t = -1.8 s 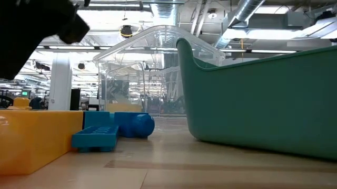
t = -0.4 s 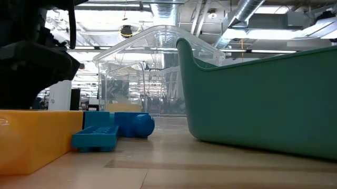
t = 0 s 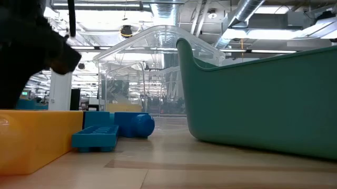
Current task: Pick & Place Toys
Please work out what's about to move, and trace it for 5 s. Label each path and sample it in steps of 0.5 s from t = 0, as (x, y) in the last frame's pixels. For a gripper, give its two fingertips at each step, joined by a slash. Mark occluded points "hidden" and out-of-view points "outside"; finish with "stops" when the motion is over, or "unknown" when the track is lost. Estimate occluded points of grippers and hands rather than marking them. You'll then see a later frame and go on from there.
teal toy block: (18, 115) (21, 30) hidden (160, 2) (172, 13) (176, 34) (161, 65) (155, 79) (156, 85) (156, 99) (156, 113)
robot's left gripper: outside outside outside (167, 2)/outside (172, 22)/outside (166, 56)/(183, 43) (151, 81)/(170, 75) (150, 89)/(169, 85) (147, 97)/(165, 94) (145, 107)/(164, 104) (145, 107)/(168, 104)

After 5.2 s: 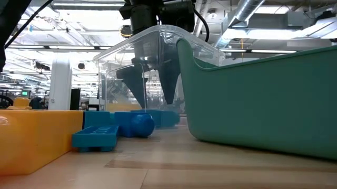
robot's left gripper: (144, 107)/(169, 103) (151, 92)/(174, 83) (171, 9)/outside (103, 12)/outside outside/(24, 85) outside/(20, 107) outside/(28, 106) (7, 99)/(39, 106) (11, 99)/(42, 106) (14, 100)/(39, 105) (21, 101)/(34, 104)

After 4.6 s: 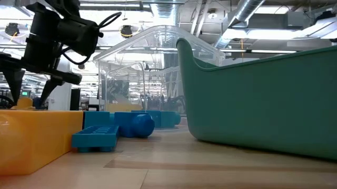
orange toy block: (23, 112) (25, 112) (25, 111) (18, 106) (21, 97) (74, 50) (115, 1) hidden (192, 19) (165, 61) (154, 88)
robot's left gripper: (16, 101)/(38, 105) (22, 101)/(33, 104) (22, 101)/(33, 104) (9, 95)/(21, 97) (16, 90)/(28, 90) (66, 49)/(76, 40) outside outside (173, 20)/(179, 13) (159, 59)/(166, 56) (153, 82)/(161, 81)

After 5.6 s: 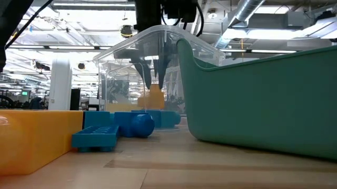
orange toy block: (152, 99) (149, 105) (142, 106) stops
robot's left gripper: (151, 88)/(158, 88) (148, 88)/(162, 88) (156, 65)/(173, 60) (148, 20)/(158, 8) (112, 27)/(122, 13) (37, 69)/(51, 59) (9, 94)/(36, 91) (29, 95)/(45, 95) (39, 98)/(51, 98) (30, 120)/(59, 117) (28, 123)/(56, 120)

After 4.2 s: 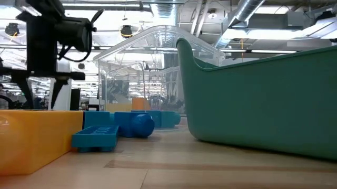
blue toy block: hidden hidden hidden hidden (65, 110) (91, 76) (120, 31) hidden hidden hidden hidden
robot's left gripper: (34, 110)/(52, 109) (27, 123)/(57, 120) (30, 123)/(53, 120) (36, 122)/(49, 121) (51, 120)/(63, 118) (93, 85)/(99, 79) (124, 28)/(125, 20) (160, 4)/outside outside (195, 7)/outside (167, 61)/(174, 55)

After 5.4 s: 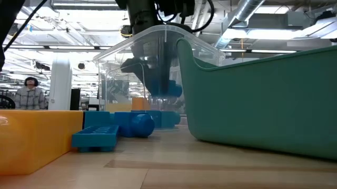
blue toy block: (166, 89) (174, 88) (179, 102) (166, 120) stops
robot's left gripper: (156, 96)/(164, 93) (165, 95)/(173, 91) (163, 96)/(176, 90) (172, 75)/(185, 63) outside outside outside outside outside outside outside

